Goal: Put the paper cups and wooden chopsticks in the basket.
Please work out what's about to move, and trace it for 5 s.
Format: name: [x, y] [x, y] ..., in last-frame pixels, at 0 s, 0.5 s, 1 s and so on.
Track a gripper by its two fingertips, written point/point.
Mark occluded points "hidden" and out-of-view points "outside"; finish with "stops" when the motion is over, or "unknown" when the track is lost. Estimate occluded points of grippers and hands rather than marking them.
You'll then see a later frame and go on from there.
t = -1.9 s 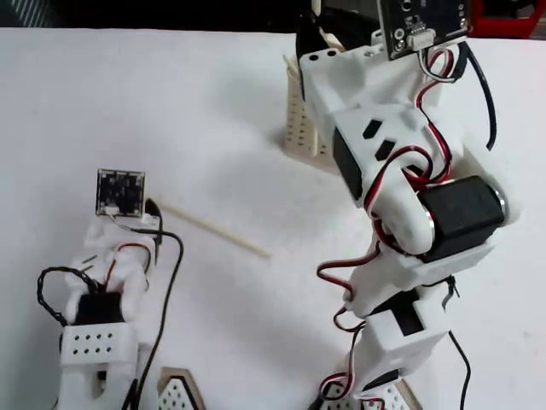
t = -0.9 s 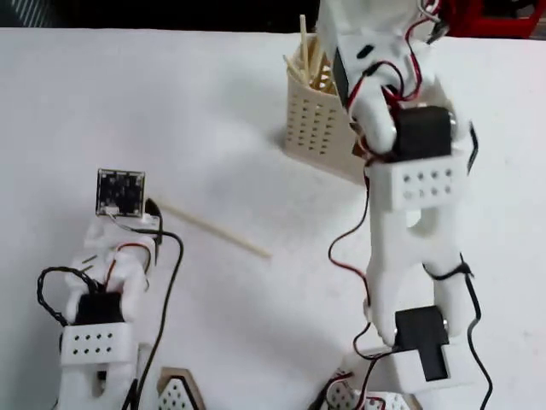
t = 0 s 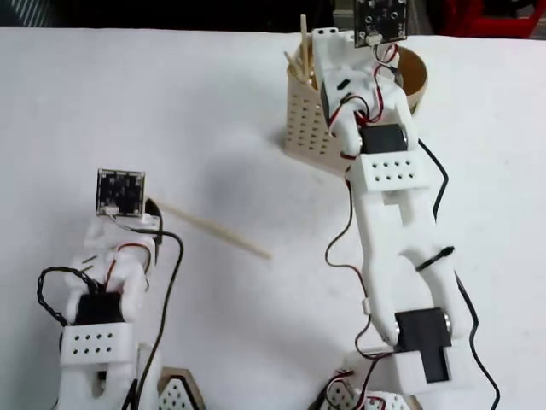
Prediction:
wooden chopstick: [204, 225] [204, 225] [204, 225] [204, 228] [212, 228] [226, 225] [241, 223] hidden [247, 231] [250, 185] [286, 94]
left gripper: [130, 200]/[149, 199] [107, 199]/[127, 196] [101, 200]/[122, 198] stops
right gripper: [328, 47]/[351, 44] [251, 106]/[269, 94] [211, 195]/[227, 181] [203, 234]/[215, 221] [215, 234]/[224, 224] [227, 231]/[234, 223] [239, 228]/[245, 222] [239, 227]/[245, 221] [236, 226]/[242, 220] [238, 176]/[246, 171] [278, 91]/[289, 87]

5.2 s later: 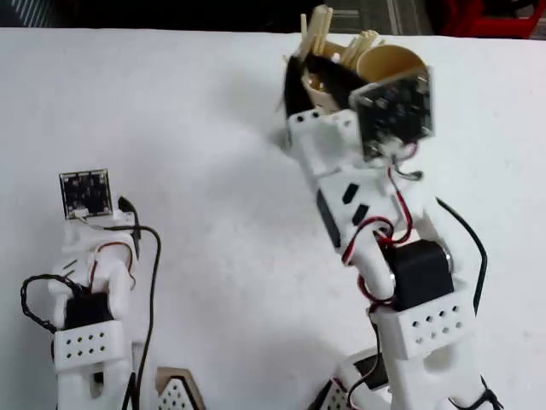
wooden chopstick: [300, 58] [348, 17] [336, 38] [333, 96] [333, 104] stops
left gripper: [101, 200]/[121, 197] [101, 200]/[121, 197] [100, 200]/[120, 197] [100, 198]/[120, 195] [123, 197]/[137, 196] [135, 200]/[151, 200] [147, 202]/[165, 203] [159, 204]/[178, 206] [163, 225]/[182, 227] [168, 255]/[184, 258] [171, 266]/[184, 269]
right gripper: [294, 56]/[306, 54] [355, 0]/[368, 0] [333, 27]/[344, 27] [332, 52]/[353, 51] [334, 112]/[345, 111] [331, 149]/[342, 148] [329, 187]/[338, 186] [327, 225]/[335, 223] [327, 268]/[335, 265] [328, 288]/[336, 285] [328, 288]/[336, 285]

